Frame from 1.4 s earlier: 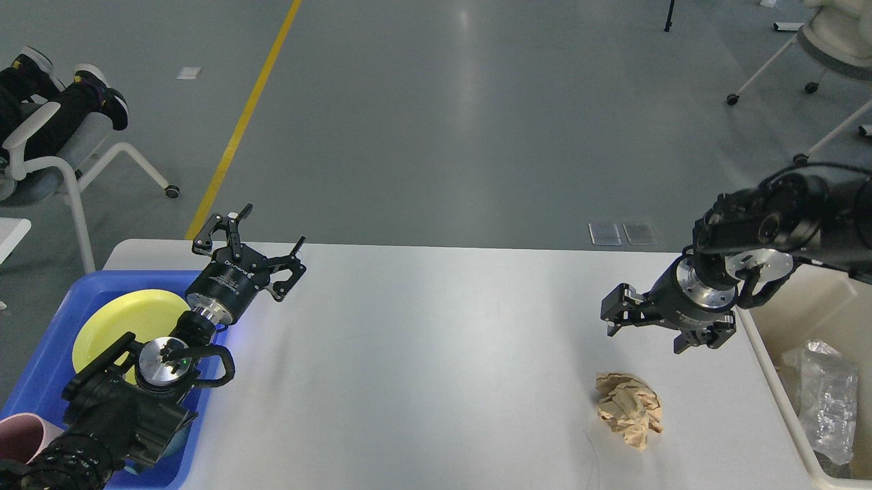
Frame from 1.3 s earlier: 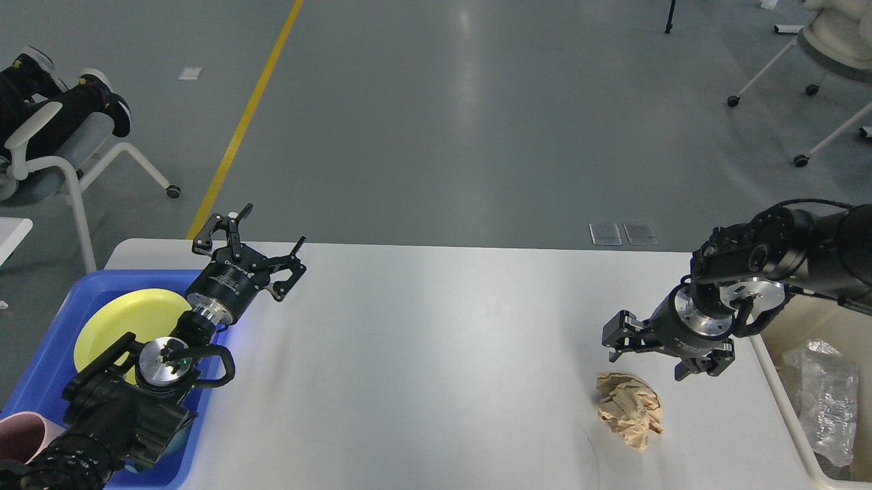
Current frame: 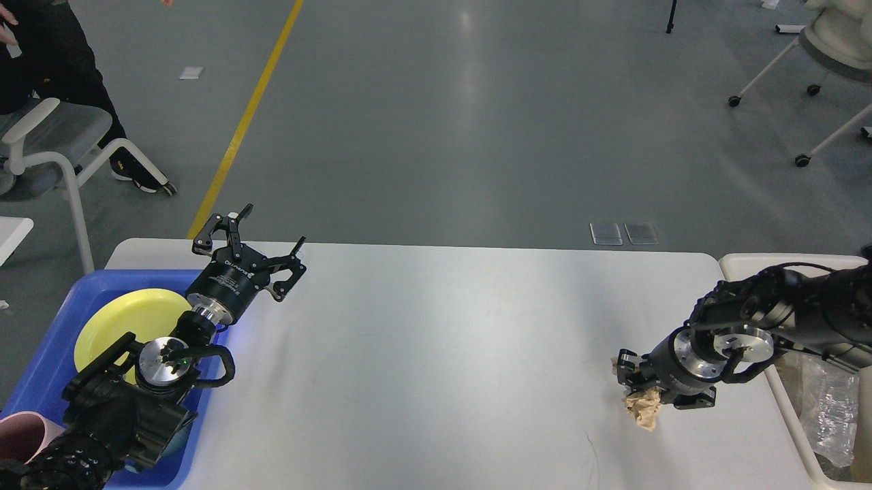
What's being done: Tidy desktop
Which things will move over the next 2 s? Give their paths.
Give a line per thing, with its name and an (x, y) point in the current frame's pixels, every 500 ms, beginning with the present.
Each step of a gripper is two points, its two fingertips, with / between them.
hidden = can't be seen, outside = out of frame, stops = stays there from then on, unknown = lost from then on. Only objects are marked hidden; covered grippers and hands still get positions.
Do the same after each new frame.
crumpled brown paper: (640, 397) (703, 255) (804, 185) (861, 331) (829, 427)
robot's right gripper: (631, 407)/(631, 407) (666, 232)/(666, 232) (805, 175)/(805, 175) outside outside

